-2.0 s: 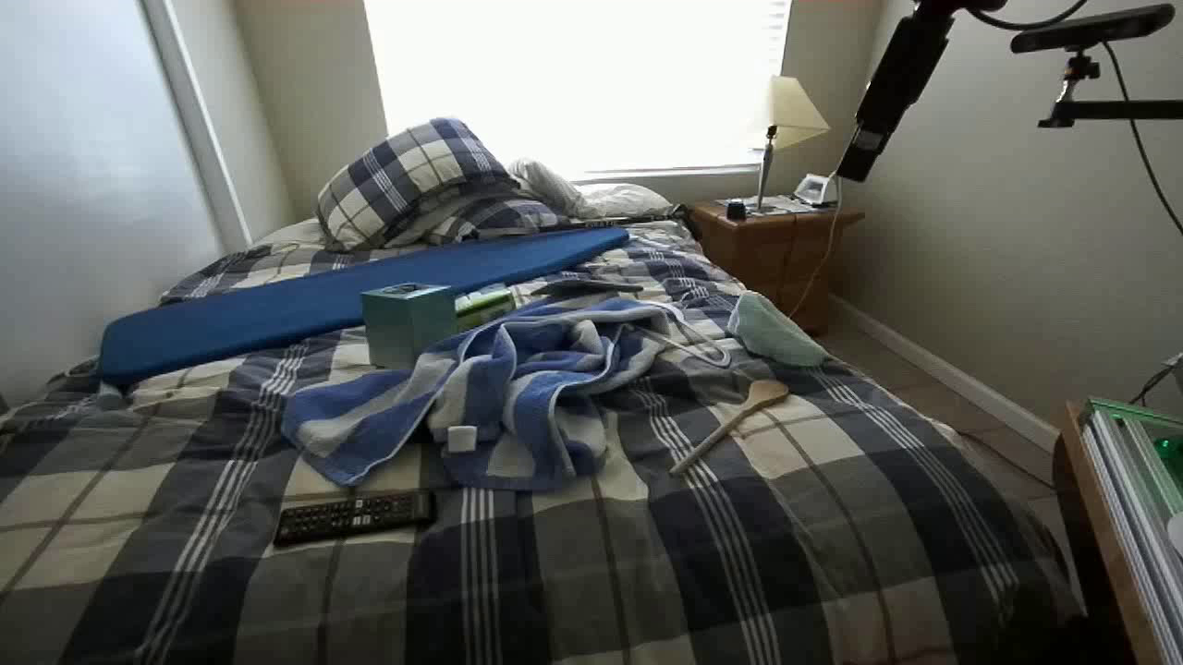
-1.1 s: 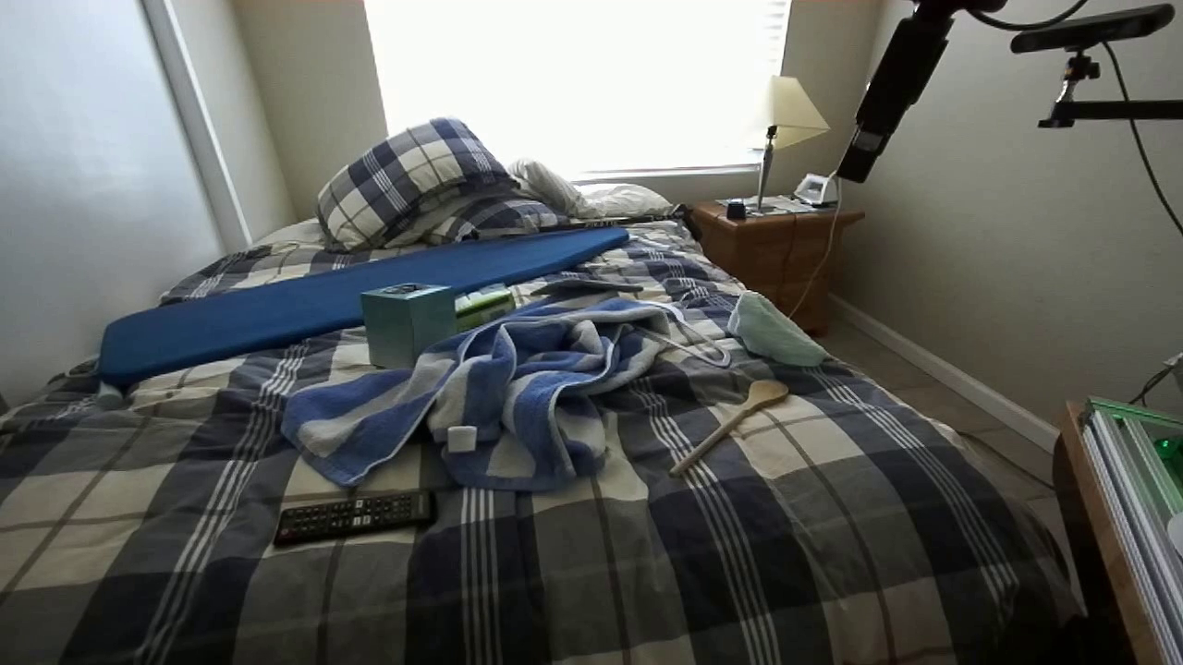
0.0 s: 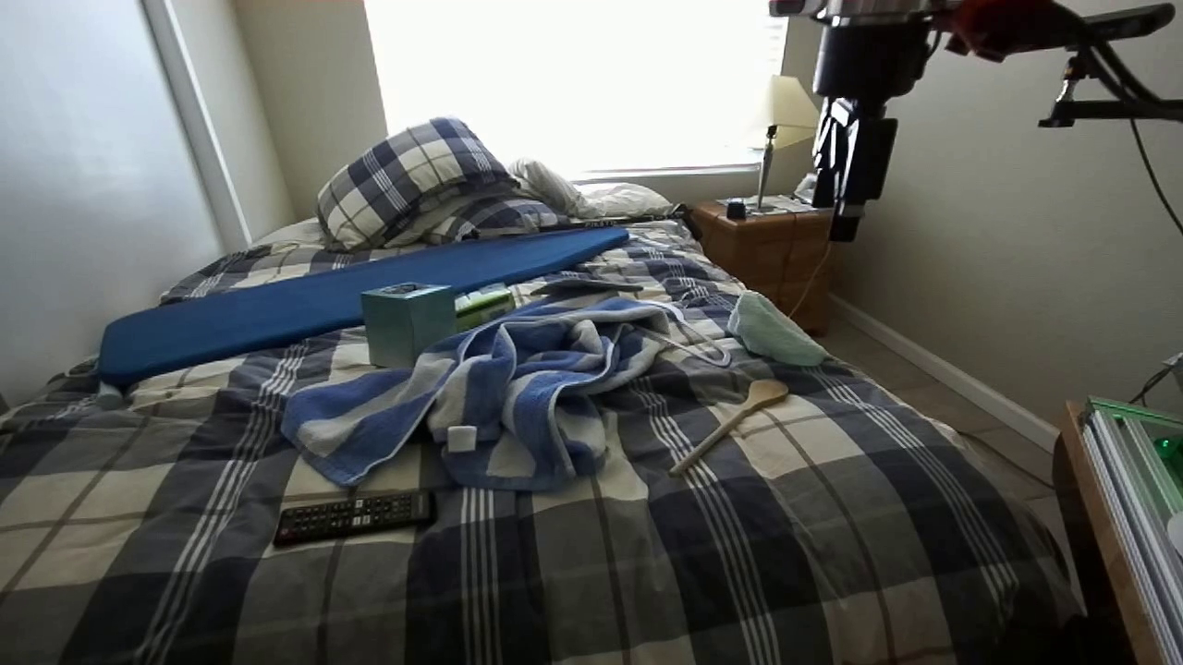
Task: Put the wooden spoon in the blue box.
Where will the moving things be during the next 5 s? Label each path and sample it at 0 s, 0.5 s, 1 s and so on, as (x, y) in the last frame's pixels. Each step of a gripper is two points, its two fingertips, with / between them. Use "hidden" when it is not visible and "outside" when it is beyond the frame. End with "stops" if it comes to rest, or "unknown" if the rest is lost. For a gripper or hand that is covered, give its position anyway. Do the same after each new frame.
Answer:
gripper: (823, 208)/(839, 239) (760, 253)/(792, 284) (747, 262)/(779, 292) (741, 274)/(777, 306) (735, 334)/(773, 365) (732, 361)/(769, 391) (729, 365)/(767, 395) (724, 390)/(764, 421) (726, 397)/(758, 425) (734, 407)/(753, 423) (742, 401)/(762, 415)

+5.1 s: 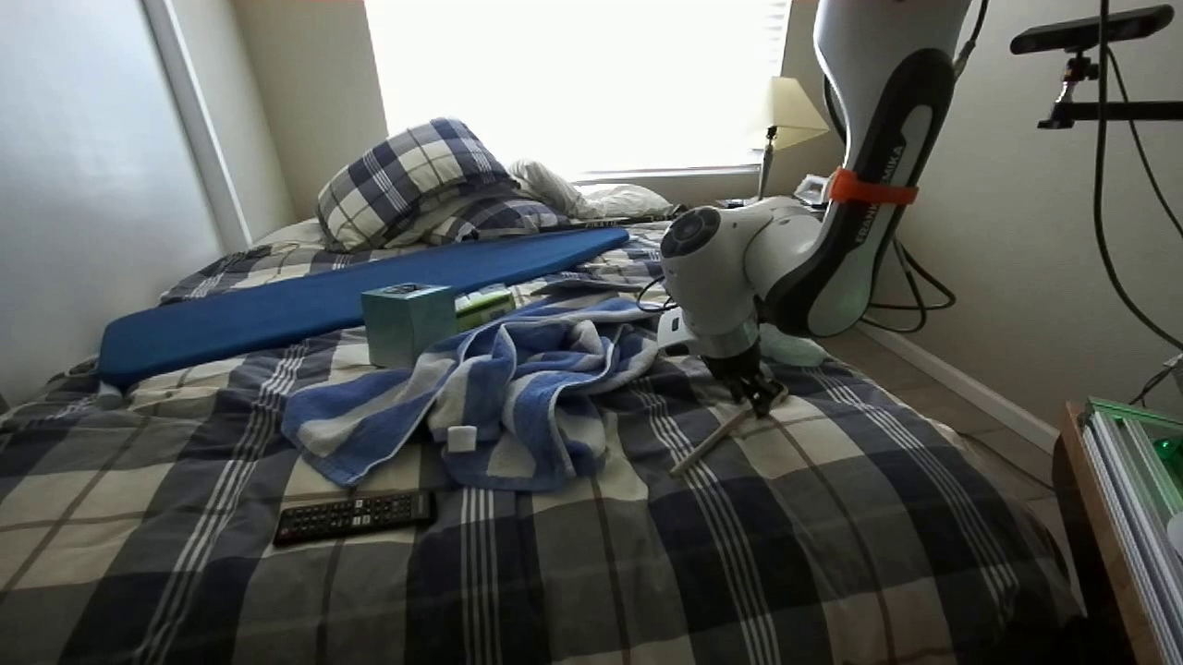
wooden spoon: (732, 423) (732, 423) (730, 423) (708, 396) (672, 313) (621, 278) (561, 248) (450, 131) (424, 109) (408, 112) (392, 117)
gripper: (739, 400)/(761, 415) (735, 405)/(757, 418) (738, 413)/(751, 421) (725, 403)/(733, 409) (683, 326)/(690, 333) (674, 322)/(682, 330) (593, 292)/(598, 301) (457, 173)/(457, 181) (428, 144)/(424, 150) (418, 147)/(414, 152) (399, 151)/(394, 155)

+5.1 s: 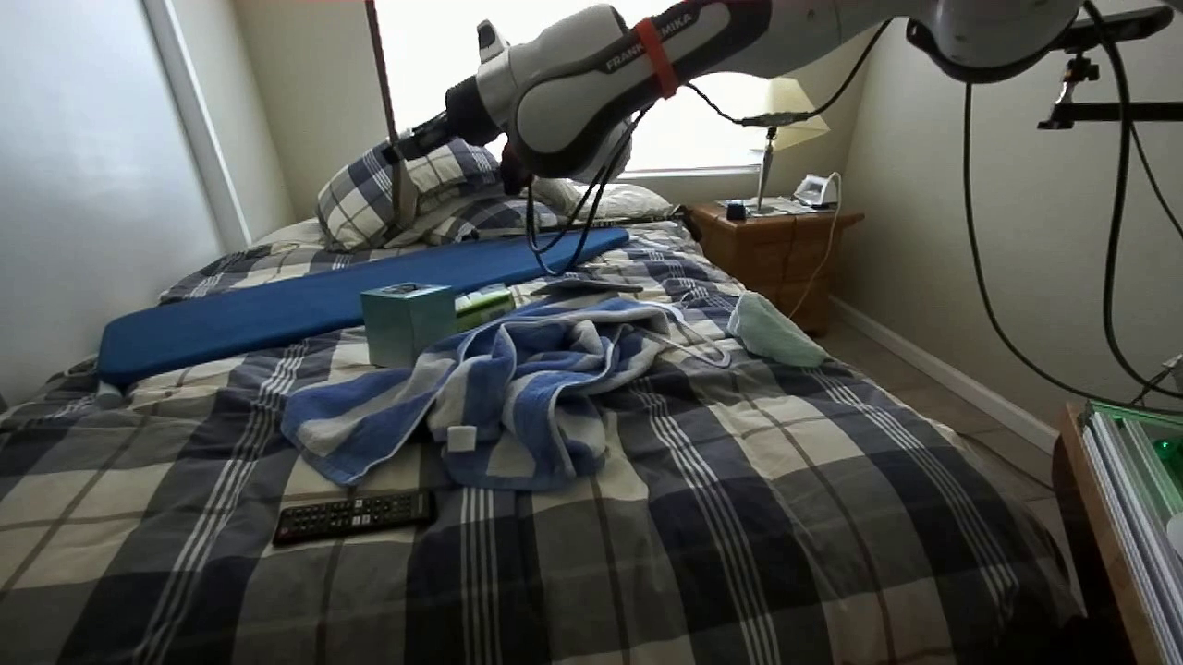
wooden spoon: (390, 118) (384, 145) (401, 165) (414, 190) (424, 222) (434, 253) (445, 264) (457, 275) stops
gripper: (392, 155)/(387, 159) (381, 183)/(375, 186) (396, 201)/(388, 202) (417, 212)/(410, 212) (416, 208)/(400, 209) (434, 209)/(397, 212) (502, 216)/(467, 229) (462, 225)/(423, 240) (441, 243)/(397, 253) (515, 239)/(480, 257) (546, 225)/(516, 250)

